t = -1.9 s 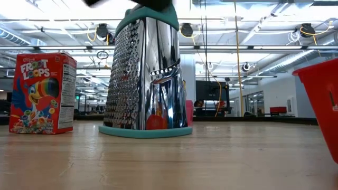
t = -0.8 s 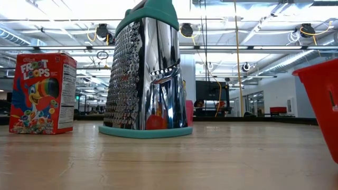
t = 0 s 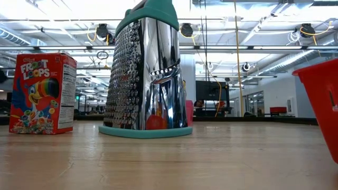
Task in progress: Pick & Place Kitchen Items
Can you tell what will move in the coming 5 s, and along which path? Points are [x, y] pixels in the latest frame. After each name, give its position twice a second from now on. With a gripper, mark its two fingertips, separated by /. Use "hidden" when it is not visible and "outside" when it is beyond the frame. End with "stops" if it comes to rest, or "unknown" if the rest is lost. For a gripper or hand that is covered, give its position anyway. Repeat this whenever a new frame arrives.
Froot Loops cereal box: [43, 93] [47, 94] [57, 94] [67, 87] [76, 68] [103, 44] hidden hidden hidden hidden hidden
robot's left gripper: outside/[12, 69] [21, 70]/[37, 75] [51, 83]/[59, 85] [59, 81]/[59, 81] [60, 51]/[60, 51] [95, 36]/[95, 36] [113, 51]/[113, 51] [137, 69]/[137, 69] [149, 77]/[149, 77] [158, 89]/[158, 89] [156, 89]/[160, 88]

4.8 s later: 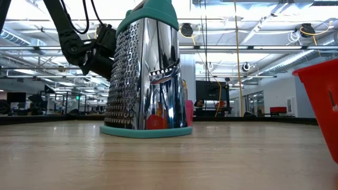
robot's left gripper: [157, 89]/[159, 89] [155, 79]/[161, 77] [134, 60]/[137, 55] [102, 44]/[103, 34] [68, 57]/[65, 46] [53, 93]/[51, 88] [47, 102]/[44, 98] [34, 126]/[32, 126] [31, 125]/[30, 125] [47, 101]/[47, 100] outside

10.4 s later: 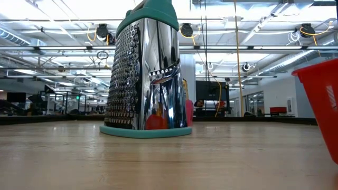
robot's left gripper: outside outside outside outside [62, 19]/[59, 11] outside outside outside outside outside outside

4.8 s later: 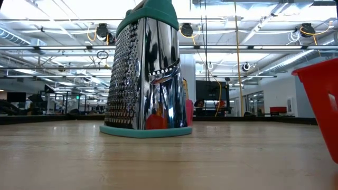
robot's left gripper: outside outside outside [109, 27]/[109, 18] [102, 47]/[101, 38] [99, 61]/[98, 53] [96, 74]/[97, 66] stops
robot's right gripper: outside outside outside/[290, 2] [296, 12]/[292, 16] [282, 29]/[280, 31] [263, 55]/[261, 57] [259, 70]/[258, 72] [259, 67]/[258, 69] [260, 39]/[258, 41] stops

